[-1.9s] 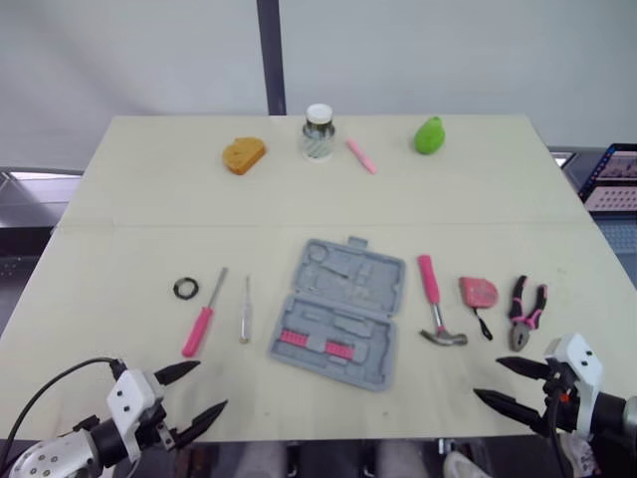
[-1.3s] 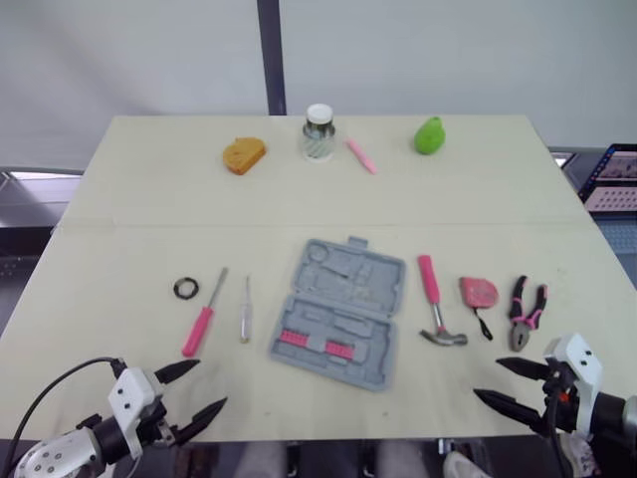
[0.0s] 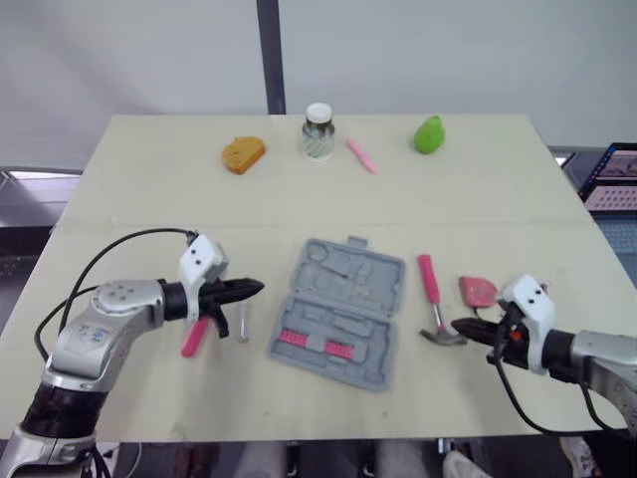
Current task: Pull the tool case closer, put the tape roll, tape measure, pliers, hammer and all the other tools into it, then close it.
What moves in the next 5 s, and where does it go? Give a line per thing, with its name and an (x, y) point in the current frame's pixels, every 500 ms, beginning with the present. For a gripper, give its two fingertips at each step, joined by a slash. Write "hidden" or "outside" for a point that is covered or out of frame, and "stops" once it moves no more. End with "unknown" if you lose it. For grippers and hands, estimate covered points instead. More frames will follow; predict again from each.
gray plastic tool case: (340, 313) (340, 313) (340, 313) (342, 311) (343, 315) (345, 325) (346, 342) (346, 358) (345, 369) (348, 378) (345, 383)
left gripper: (263, 284)/(265, 286) (273, 292)/(274, 294) (284, 290)/(284, 293) (294, 288)/(294, 291) (300, 293)/(300, 296) (299, 309)/(299, 312) (297, 329)/(297, 331) (294, 345)/(294, 347) (294, 356)/(294, 357) (295, 365)/(295, 367) (293, 369)/(293, 371)
right gripper: (453, 322)/(451, 325) (428, 320)/(427, 323) (410, 320)/(410, 323) (399, 315)/(399, 318) (393, 315)/(393, 317) (394, 321)/(394, 324) (395, 336)/(395, 338) (394, 350)/(394, 353) (395, 361)/(395, 363) (398, 368)/(398, 371) (396, 372)/(396, 374)

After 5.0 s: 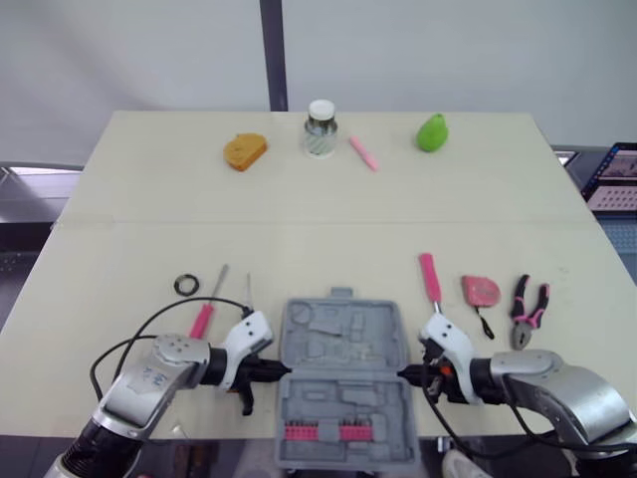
left gripper: (293, 369)/(293, 371) (280, 362)/(280, 364) (254, 349)/(254, 351) (215, 332)/(218, 336) (193, 335)/(207, 346) (171, 339)/(196, 355) (158, 331)/(186, 354) (159, 308)/(176, 336) (159, 285)/(165, 319) (164, 277)/(163, 316) (179, 280)/(179, 317)
right gripper: (396, 372)/(396, 374) (417, 371)/(417, 373) (442, 367)/(442, 370) (466, 358)/(465, 364) (460, 341)/(452, 364) (453, 324)/(439, 364) (446, 312)/(429, 363) (440, 309)/(423, 360) (434, 305)/(417, 358) stops

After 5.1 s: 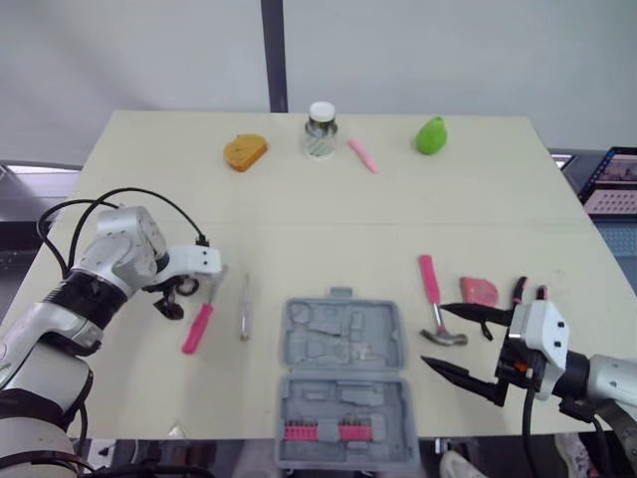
black tape roll: (186, 285) (185, 284) (180, 289) (173, 289) (217, 294) (262, 299) (281, 302) (296, 304) (300, 307) stops
left gripper: (182, 281)/(182, 317) (185, 279)/(184, 315) (183, 285)/(181, 301) (178, 283)/(176, 298) (221, 288)/(221, 304) (265, 293)/(267, 310) (284, 295)/(286, 312) (300, 297)/(302, 315) (304, 300)/(305, 318) (308, 303)/(308, 320) (307, 303)/(308, 322)
right gripper: (439, 306)/(420, 356) (448, 310)/(428, 360) (448, 309)/(427, 358) (449, 313)/(428, 362) (467, 319)/(444, 368) (486, 326)/(460, 373) (487, 330)/(460, 376) (490, 334)/(461, 380) (496, 343)/(468, 389) (501, 350)/(473, 397) (500, 353)/(471, 400)

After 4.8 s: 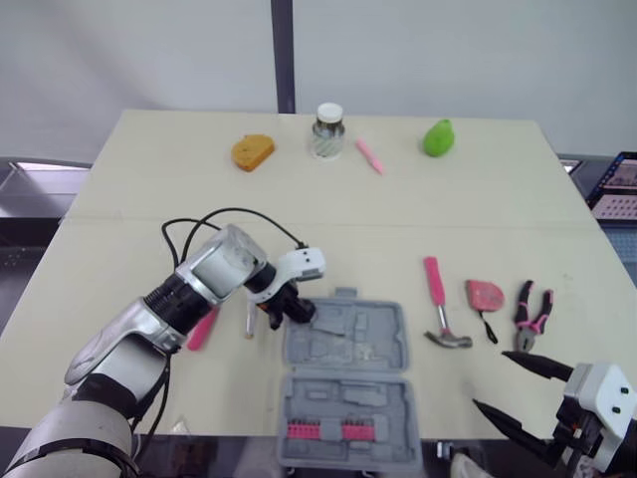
left gripper: (308, 303)/(308, 320) (307, 304)/(308, 326) (305, 297)/(309, 317) (304, 287)/(311, 308) (306, 292)/(312, 306) (310, 302)/(312, 315) (312, 305)/(313, 318) (312, 306)/(314, 320) (312, 308)/(314, 323) (308, 287)/(311, 299) (272, 278)/(275, 289)
right gripper: (501, 353)/(472, 399) (499, 354)/(470, 401) (499, 350)/(469, 397) (499, 345)/(469, 392) (502, 345)/(471, 391) (509, 345)/(477, 390) (512, 349)/(481, 394) (515, 348)/(484, 393) (519, 346)/(487, 390) (513, 333)/(482, 376) (492, 322)/(465, 368)

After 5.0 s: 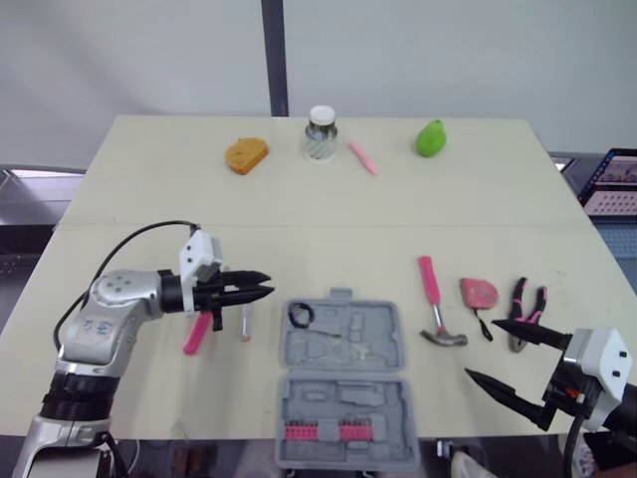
pink tape measure: (479, 295) (477, 295) (477, 295) (477, 295) (477, 295) (477, 295) (477, 295) (477, 295) (477, 295) (480, 316) (483, 343)
left gripper: (272, 278)/(275, 289) (210, 334)/(228, 371) (209, 347)/(230, 387) (207, 361)/(232, 402) (253, 338)/(268, 391) (267, 333)/(279, 387) (266, 334)/(280, 387) (264, 335)/(278, 389) (262, 337)/(277, 391) (265, 338)/(278, 393) (270, 338)/(280, 394)
right gripper: (492, 322)/(465, 368) (483, 355)/(462, 400) (485, 355)/(463, 398) (487, 355)/(465, 395) (504, 327)/(471, 348) (506, 314)/(469, 326) (497, 310)/(467, 321) (487, 312)/(469, 322) (478, 313)/(470, 323) (480, 338)/(476, 346) (485, 368)/(482, 374)

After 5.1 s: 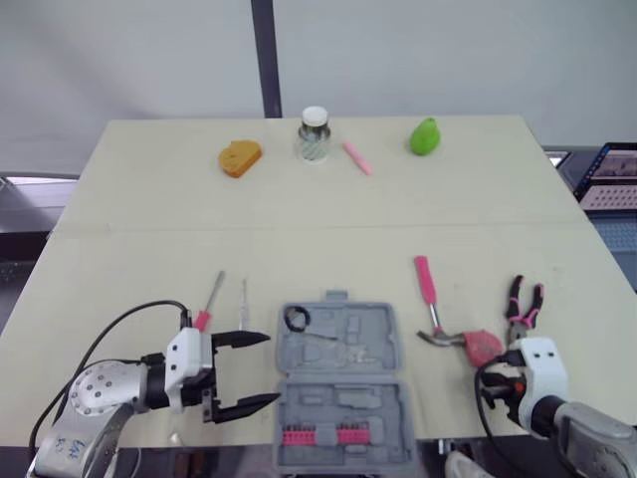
pink tape measure: (484, 349) (487, 368) (485, 374) stops
left gripper: (271, 338)/(281, 394) (272, 341)/(282, 397) (272, 344)/(281, 400) (272, 344)/(281, 400) (280, 332)/(290, 388) (272, 348)/(279, 406) (257, 355)/(260, 418) (263, 342)/(266, 406) (266, 343)/(270, 406) (268, 341)/(274, 404) (271, 338)/(278, 401)
right gripper: (486, 374)/(483, 379) (487, 396)/(483, 401) (488, 403)/(484, 408) (489, 399)/(473, 408) (517, 402)/(487, 413) (564, 375)/(532, 399) (545, 350)/(527, 393) (508, 348)/(508, 399) (490, 351)/(500, 402) (484, 352)/(496, 401) (481, 351)/(493, 399)

